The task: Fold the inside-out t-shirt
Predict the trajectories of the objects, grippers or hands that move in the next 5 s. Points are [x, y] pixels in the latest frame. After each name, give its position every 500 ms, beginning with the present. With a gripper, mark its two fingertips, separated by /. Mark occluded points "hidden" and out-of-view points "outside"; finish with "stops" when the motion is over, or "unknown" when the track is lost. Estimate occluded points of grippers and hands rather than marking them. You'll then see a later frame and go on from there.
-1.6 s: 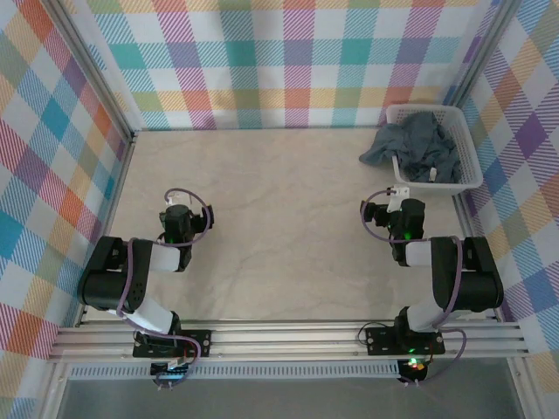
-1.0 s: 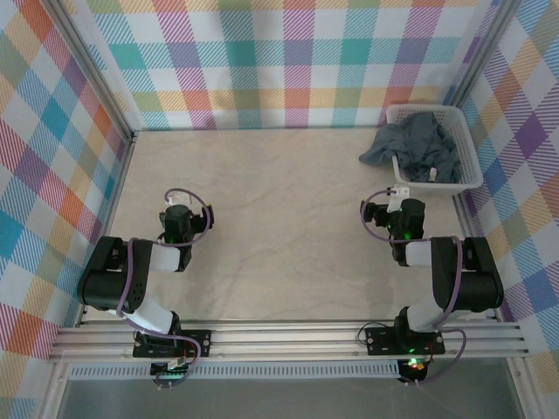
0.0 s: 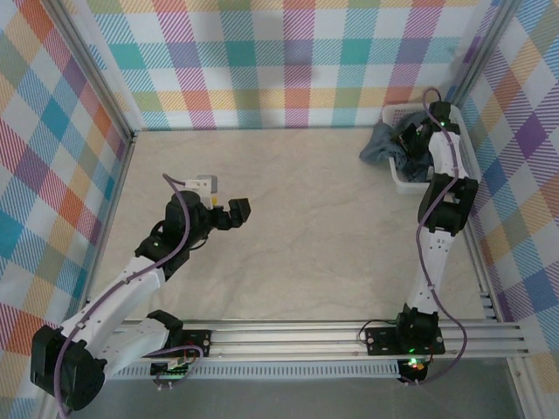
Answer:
gray-blue t-shirt: [413, 147] [374, 142] [337, 150] [303, 208] [300, 206] [296, 204] [283, 202] [256, 196] [282, 176] [283, 177] [308, 226]
robot's left gripper: [217, 200]/[246, 200] [220, 185]/[249, 186] [198, 169]/[230, 164] [222, 203]/[248, 195] [262, 218]/[262, 218] [245, 162]/[245, 162] [230, 154]/[230, 154] [153, 110]/[154, 110] [85, 97]/[85, 96] [138, 78]/[138, 78] [178, 127]/[199, 114]
robot's right gripper: [393, 142]/[398, 148] [415, 77]/[416, 78] [293, 117]/[299, 119] [321, 196]/[339, 199] [314, 229]/[314, 229] [334, 206]/[348, 207] [269, 246]/[283, 239] [345, 179]/[346, 179] [428, 118]/[429, 117] [398, 89]/[400, 89] [364, 146]/[385, 154]

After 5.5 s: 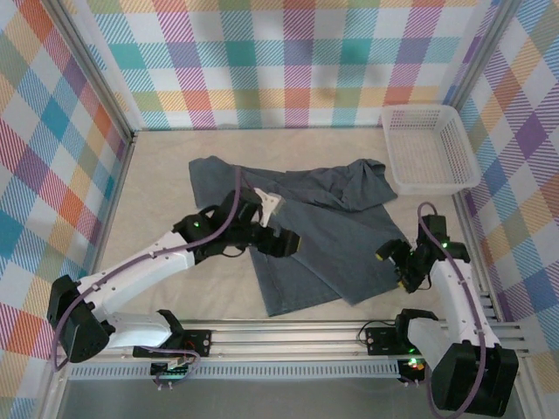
gray-blue t-shirt: [308, 226] [308, 226] [308, 226] [308, 226] [307, 225] [306, 223] [306, 222] [308, 214] [311, 206] [301, 211] [293, 205]
robot's left gripper: [273, 230]/[296, 240] [275, 229]/[301, 240] [276, 230]/[302, 241] [275, 232]/[301, 243] [276, 237]/[302, 249] [307, 266]/[331, 282] [312, 251]/[314, 252] [313, 220]/[313, 220] [328, 192]/[328, 192] [331, 165]/[331, 165] [358, 138]/[358, 138]
robot's right gripper: [380, 257]/[397, 279] [356, 280]/[369, 295] [348, 272]/[359, 283] [345, 290]/[358, 300] [349, 282]/[349, 282] [343, 252]/[343, 252] [345, 240]/[348, 242] [319, 250]/[327, 245] [317, 212]/[317, 212] [308, 192]/[309, 192] [290, 206]/[292, 206]

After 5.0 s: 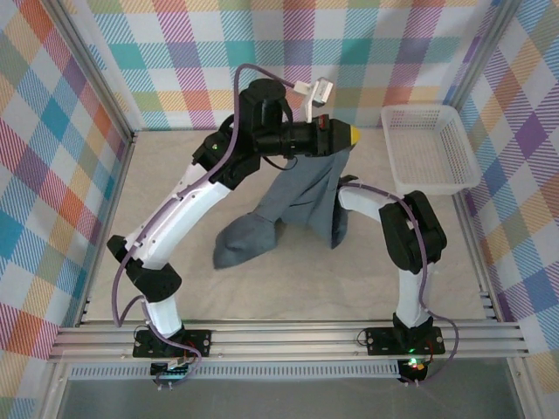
gray-blue t-shirt: [293, 204] [299, 209] [309, 195] [316, 185] [309, 187] [302, 190] [300, 193] [305, 199] [310, 204] [340, 187] [345, 185]
robot's left gripper: [359, 136]/[359, 136] [353, 143]/[353, 143] [239, 113]/[239, 113] [223, 209]/[232, 204] [259, 156]/[278, 158] [301, 157]/[301, 157] [239, 158]/[239, 157] [207, 196]/[224, 182] [284, 219]/[303, 214] [214, 207]/[226, 202] [270, 184]/[295, 187]
robot's right gripper: [290, 206]/[292, 206] [284, 220]/[305, 217] [303, 236]/[303, 236] [312, 176]/[312, 176] [298, 179]/[298, 179] [293, 191]/[293, 192] [291, 200]/[291, 200] [315, 161]/[315, 161] [309, 156]/[310, 156] [366, 117]/[366, 117] [331, 139]/[332, 139]

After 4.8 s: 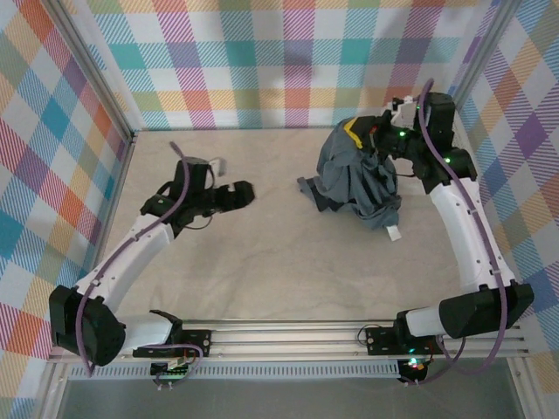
gray-blue t-shirt: [358, 176] [331, 195] [308, 196] [251, 189] [257, 198] [262, 207] [268, 215] [269, 220] [268, 223] stops
robot's left gripper: [229, 199]/[252, 193] [278, 173]/[304, 177] [280, 158]/[280, 158] [264, 120]/[264, 120] [268, 139]/[269, 139] [248, 155]/[249, 155] [240, 193]/[257, 191] [259, 189]/[271, 192] [275, 179]/[276, 179] [274, 160]/[274, 160] [270, 167]/[270, 167]
robot's right gripper: [345, 128]/[345, 129] [321, 147]/[322, 148] [339, 145]/[340, 146] [325, 182]/[334, 187] [282, 160]/[299, 158] [288, 175]/[288, 175] [291, 158]/[292, 158] [289, 163]/[289, 163] [284, 167]/[285, 167] [297, 173]/[303, 178] [275, 188]/[289, 186]

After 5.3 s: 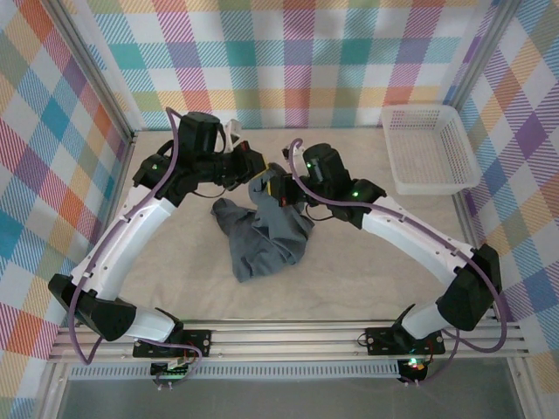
robot's left gripper: [266, 166]/[266, 166] [242, 182]/[258, 179] [271, 173]/[271, 173] [273, 161]/[273, 161] [271, 165]/[272, 165] [245, 170]/[253, 165] [239, 199]/[258, 196] [252, 182]/[252, 182] [262, 183]/[262, 183] [265, 174]/[265, 174] [243, 182]/[255, 181]
robot's right gripper: [270, 185]/[270, 185] [279, 188]/[279, 188] [290, 188]/[290, 188] [304, 208]/[318, 204] [283, 191]/[286, 187] [283, 190]/[283, 190] [280, 192]/[280, 192] [307, 190]/[308, 190] [296, 211]/[307, 201] [278, 195]/[278, 195] [287, 191]/[287, 191]

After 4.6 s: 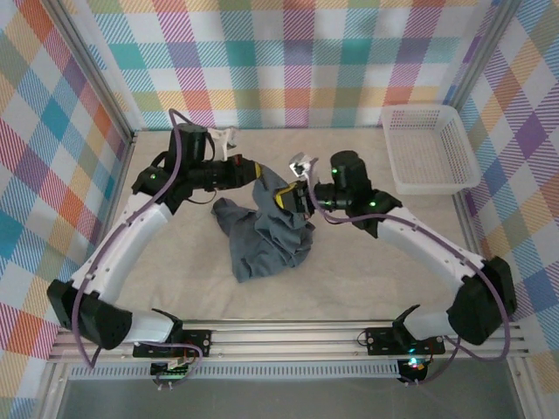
gray-blue t-shirt: [268, 228] [269, 229] [270, 229] [266, 228] [253, 236] [246, 242] [246, 242] [257, 227] [261, 223] [264, 232] [266, 240]
robot's left gripper: [258, 171]/[258, 171] [240, 183]/[252, 182] [275, 187]/[285, 184] [257, 153]/[257, 153] [144, 207]/[151, 205] [236, 202]/[259, 196] [282, 212]/[287, 212] [274, 171]/[275, 171] [207, 203]/[212, 202] [222, 221]/[242, 217] [246, 227]/[247, 226]
robot's right gripper: [277, 196]/[277, 196] [286, 190]/[286, 190] [283, 193]/[283, 193] [285, 212]/[287, 211] [292, 203]/[307, 198] [302, 207]/[319, 212] [305, 224]/[306, 225] [308, 197]/[308, 197] [285, 216]/[285, 216] [277, 209]/[293, 210] [286, 228]/[286, 228]

